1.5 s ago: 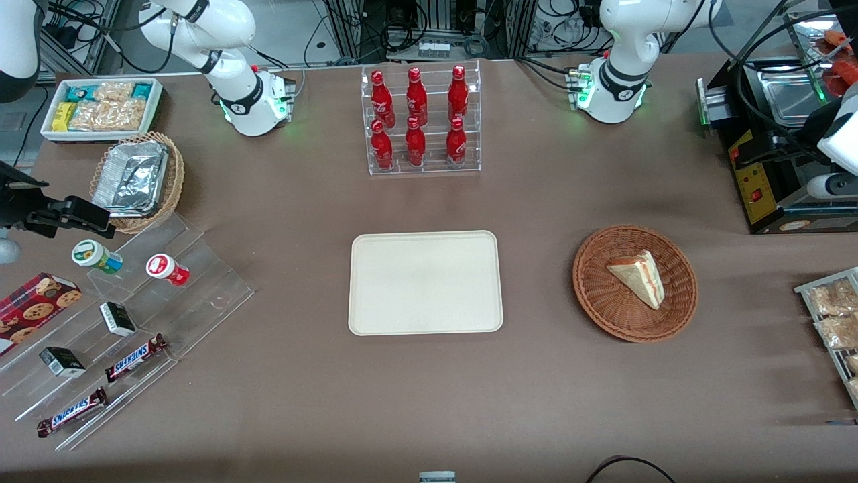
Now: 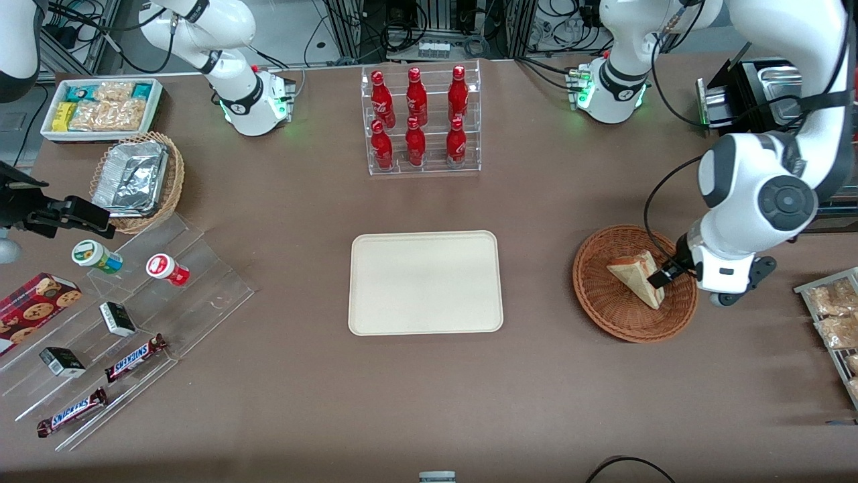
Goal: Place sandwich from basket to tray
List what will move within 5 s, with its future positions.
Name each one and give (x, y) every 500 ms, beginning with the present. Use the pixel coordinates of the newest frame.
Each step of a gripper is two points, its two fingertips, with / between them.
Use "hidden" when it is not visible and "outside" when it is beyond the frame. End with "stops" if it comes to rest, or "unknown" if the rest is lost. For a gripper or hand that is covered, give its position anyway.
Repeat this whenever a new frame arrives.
triangular sandwich: (639, 276) (639, 278) (639, 279) (641, 273) (640, 262) (547, 247) (467, 257) (430, 267) (422, 271) stops
gripper: (654, 280)/(684, 255) (636, 278)/(662, 255) (631, 278)/(656, 256) (637, 274)/(646, 266) (640, 248)/(645, 244) (548, 218)/(554, 216) (458, 233)/(464, 232) (424, 252)/(430, 251) (419, 259)/(424, 259) (411, 261)/(433, 260) (424, 247)/(464, 240)

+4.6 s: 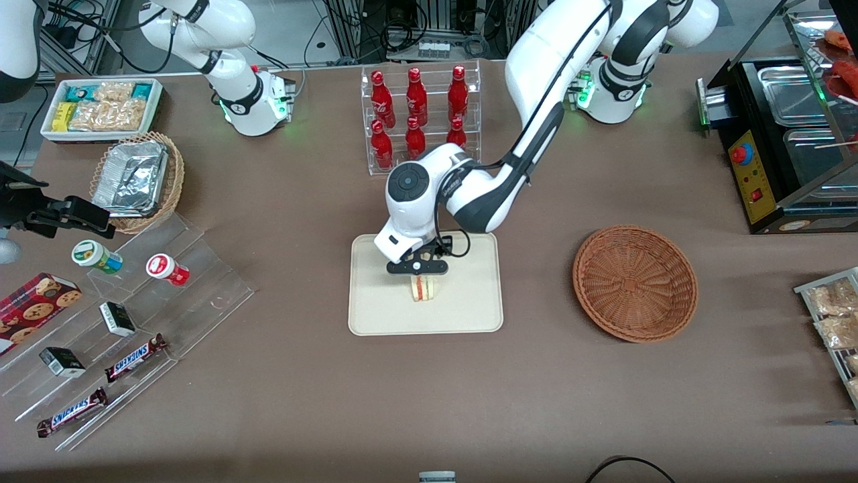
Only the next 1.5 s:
gripper: (409, 259)/(437, 258) (438, 242)/(480, 233) (542, 207)/(591, 189) (672, 182)/(727, 169)

